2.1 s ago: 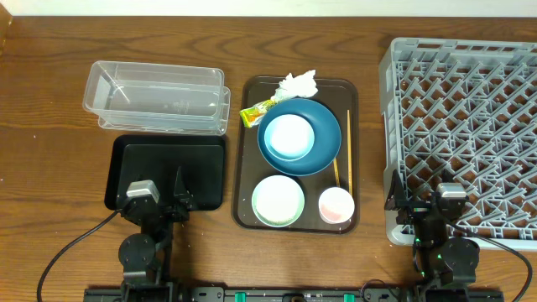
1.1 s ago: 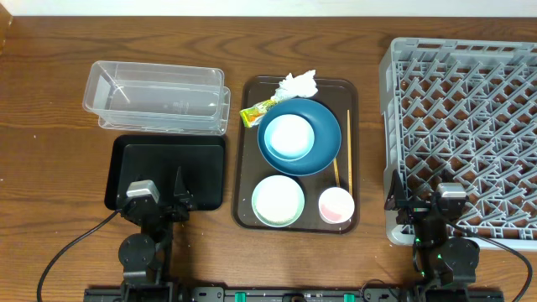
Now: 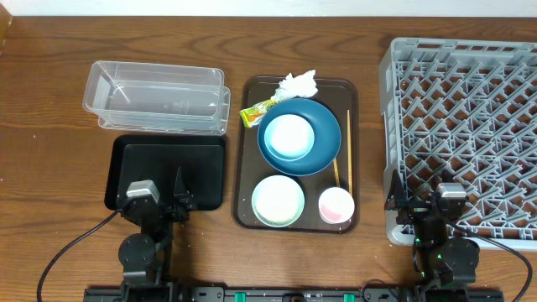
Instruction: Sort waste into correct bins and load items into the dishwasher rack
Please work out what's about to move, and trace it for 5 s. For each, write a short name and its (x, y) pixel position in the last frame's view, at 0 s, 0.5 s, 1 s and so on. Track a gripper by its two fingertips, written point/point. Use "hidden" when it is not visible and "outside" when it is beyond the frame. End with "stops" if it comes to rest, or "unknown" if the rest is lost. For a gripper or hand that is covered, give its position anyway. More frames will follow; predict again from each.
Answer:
pink cup: (336, 205) (336, 205) (336, 205) (336, 205) (336, 205) (336, 205) (332, 200) (308, 177) (285, 154) (269, 138) (285, 149)
robot's left gripper: (142, 175)/(181, 169) (154, 172)/(192, 171) (170, 158)/(209, 172) (165, 131)/(205, 132) (211, 174)/(247, 181) (274, 187)/(306, 209) (300, 183)/(326, 197) (319, 198)/(323, 200) (304, 174)/(305, 175) (252, 134)/(253, 134) (270, 148)/(270, 148)
robot's right gripper: (395, 171)/(440, 172) (390, 172)/(432, 171) (388, 178)/(433, 167) (388, 158)/(433, 154) (380, 156)/(415, 154) (386, 154)/(420, 159) (389, 158)/(425, 165) (391, 159)/(427, 167) (393, 161)/(428, 169) (347, 156)/(369, 141) (299, 162)/(312, 128)

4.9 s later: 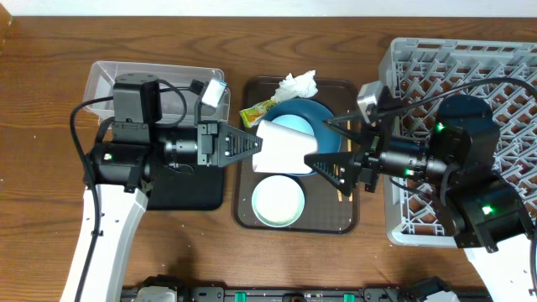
pink cup: (284, 148) (289, 150) (337, 160) (453, 190) (459, 191) (465, 193) (468, 193) (468, 191) hidden hidden (468, 191)
robot's left gripper: (267, 146)/(267, 146) (273, 150)/(273, 150) (273, 145)/(274, 151) (266, 138)/(266, 144) (266, 138)/(266, 144) (266, 138)/(266, 144) (266, 138)/(266, 144) (255, 143)/(265, 142) (185, 158)/(215, 154) (141, 167)/(184, 157) (138, 167)/(182, 157)
robot's right gripper: (306, 159)/(322, 126) (288, 176)/(294, 147) (318, 165)/(330, 142) (441, 202)/(469, 219) (485, 196)/(511, 219) (456, 182)/(483, 202) (447, 174)/(482, 198) (419, 140)/(465, 138) (373, 154)/(403, 150) (296, 117)/(320, 115) (300, 137)/(307, 137)

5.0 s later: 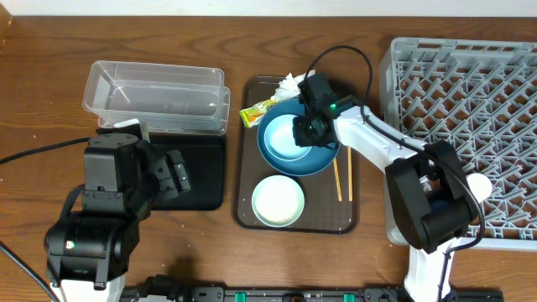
light blue bowl: (289, 138) (291, 119) hidden hidden hidden hidden (496, 103) (489, 108) (483, 112) (479, 115) (479, 115)
robot's right gripper: (300, 137)/(307, 137) (315, 116)/(315, 116) (462, 129)/(462, 129) outside outside (535, 105)/(535, 105) (485, 96)/(497, 93) (389, 79)/(416, 68) (292, 132)/(321, 129) (305, 135)/(327, 137) (308, 125)/(329, 126)

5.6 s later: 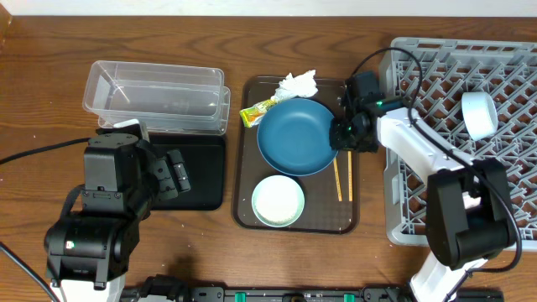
dark blue plate: (299, 137) (301, 135) (381, 107) hidden hidden hidden hidden (514, 101) (502, 101) (491, 102) (484, 102)
robot's right gripper: (331, 144)/(342, 145) (335, 146)/(335, 146) (398, 108)/(398, 108) outside outside outside outside (510, 69)/outside (447, 43)/(488, 44) (343, 53)/(386, 52) (377, 16)/(443, 37)

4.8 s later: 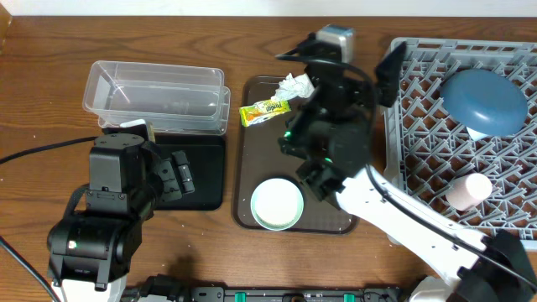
wooden chopstick: hidden (334, 155) (334, 155) (334, 155) (334, 156) (333, 156) (332, 158) (410, 115) (408, 124) (406, 143) (406, 143)
robot's right gripper: (351, 31)/(406, 46) (339, 39)/(404, 20) (327, 129)/(373, 107) (311, 156)/(335, 153) (309, 161)/(328, 158) (320, 153)/(338, 150) (332, 159)/(332, 159) (411, 120)/(411, 120) (406, 128)/(409, 128) (366, 127)/(380, 126) (335, 152)/(345, 150)

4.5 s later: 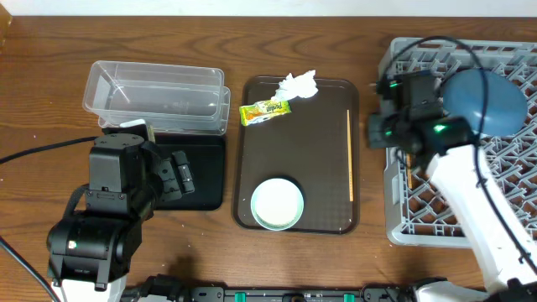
wooden chopstick: (350, 155) (350, 155) (350, 155) (349, 156) (349, 157) (348, 157) (351, 154) (388, 133) (408, 128) (406, 140) (406, 142)
robot's right gripper: (366, 127)/(380, 126) (335, 152)/(345, 150) (343, 146)/(353, 145) (340, 155)/(343, 155) (340, 150)/(347, 149) (346, 153)/(353, 152) (341, 156)/(341, 156) (413, 119)/(413, 119) (408, 126)/(409, 126) (397, 114)/(433, 115) (397, 185)/(447, 173)

